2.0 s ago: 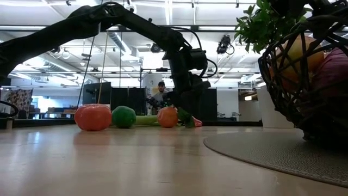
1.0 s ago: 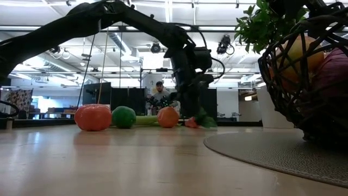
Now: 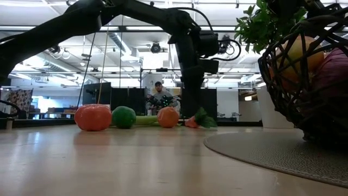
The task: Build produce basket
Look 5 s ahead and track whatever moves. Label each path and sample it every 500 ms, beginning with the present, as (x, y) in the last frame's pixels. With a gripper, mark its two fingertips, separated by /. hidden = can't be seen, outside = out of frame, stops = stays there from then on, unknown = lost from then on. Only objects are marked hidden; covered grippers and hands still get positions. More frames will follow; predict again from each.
toy carrot with green leaves: (198, 121) (198, 121) (198, 121) (197, 122) (195, 122) (195, 106) (217, 47) (222, 19) (227, 11) (232, 7) (236, 4)
robot's left gripper: (198, 106)/(199, 106) (202, 105)/(204, 105) (198, 115)/(199, 121) (200, 116)/(202, 121) (196, 118)/(196, 119) (199, 89)/(199, 89) (212, 23)/(212, 23) outside outside outside outside
robot's right gripper: (289, 19)/(312, 39) (281, 24)/(304, 42) (279, 25)/(301, 43) (281, 26)/(301, 43) (283, 28)/(302, 44) (288, 31)/(307, 45) (286, 32)/(306, 46) (243, 7)/(253, 27) (235, 5)/(241, 21) outside/(244, 15) outside/(236, 7)

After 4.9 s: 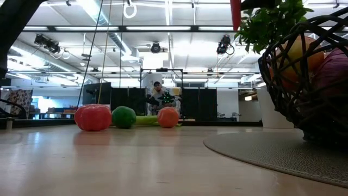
toy carrot with green leaves: (235, 4) (237, 4) (239, 4) (270, 3) (317, 3) hidden hidden hidden hidden hidden hidden
robot's left gripper: outside outside outside outside outside (199, 8)/outside (199, 11)/outside (174, 47)/(185, 37) (169, 66)/(179, 59) (166, 68)/(175, 62) (151, 96)/(160, 91)
robot's right gripper: outside/(239, 7) outside/(233, 5) outside/(233, 3) (247, 1)/(248, 8) outside outside outside outside outside outside (271, 8)/(285, 30)

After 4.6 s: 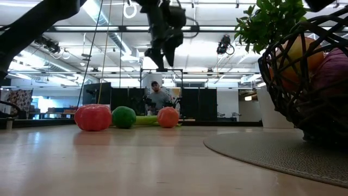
orange fruit: (168, 117) (168, 117) (168, 117) (169, 117) (175, 117) (188, 117) (191, 117) (191, 117) (191, 117) (191, 117) (195, 112)
robot's left gripper: (163, 72)/(172, 67) (154, 96)/(163, 92) (162, 102)/(174, 97) (162, 109)/(175, 105) (166, 115)/(182, 109) (177, 113)/(190, 107) (194, 88)/(199, 84) (154, 93)/(158, 91) (152, 58)/(156, 55) (143, 31)/(146, 27) (128, 19)/(130, 16)
robot's right gripper: outside (257, 7)/(270, 29) (231, 7)/(240, 26) (232, 7)/(241, 27) (235, 4)/(243, 25) (236, 4)/(244, 25) (256, 8)/(264, 29) (243, 37)/(252, 52) (207, 60)/(219, 76) (189, 95)/(204, 104) (179, 114)/(195, 121)

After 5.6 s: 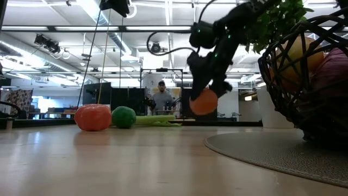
orange fruit: (203, 102) (266, 34) (322, 21) (345, 31) (347, 34) hidden hidden hidden hidden hidden hidden
robot's left gripper: (127, 18)/(129, 15) (139, 14)/(142, 11) (152, 16)/(155, 12) (152, 20)/(154, 16) (136, 55)/(139, 51) (130, 68)/(134, 64) (121, 66)/(125, 62) (86, 83)/(88, 78) (71, 52)/(71, 40) outside outside
robot's right gripper: (193, 99)/(206, 107) (252, 27)/(265, 48) (321, 4)/(330, 28) outside (340, 17)/outside outside outside (301, 2)/(306, 32) (300, 9)/(306, 34) (304, 10)/(302, 34) (311, 6)/(309, 33)

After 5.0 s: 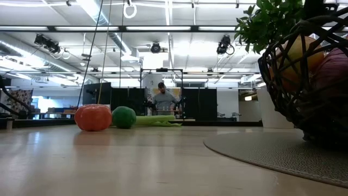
red tomato: hidden hidden hidden hidden (15, 75) (109, 42) (176, 20) (230, 3) (241, 0) stops
robot's left gripper: outside outside outside outside outside (110, 65)/(57, 41) outside outside (235, 9)/outside outside (226, 1)/outside
robot's right gripper: (311, 6)/(309, 33) outside/(306, 29) outside/(310, 26) outside/(311, 25) outside/(315, 24) outside outside outside outside outside outside

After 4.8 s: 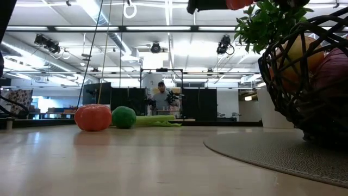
robot's left gripper: (233, 7)/outside (211, 14)/outside (189, 34)/(202, 17) (176, 47)/(187, 30) (163, 56)/(169, 43) (141, 61)/(145, 52) (113, 78)/(124, 70) (93, 92)/(108, 85) (96, 103)/(107, 95) (90, 103)/(101, 101) (88, 117)/(101, 113)
robot's right gripper: outside outside outside outside outside outside outside outside/(267, 11) outside/(244, 18) outside/(239, 26) outside/(236, 25)

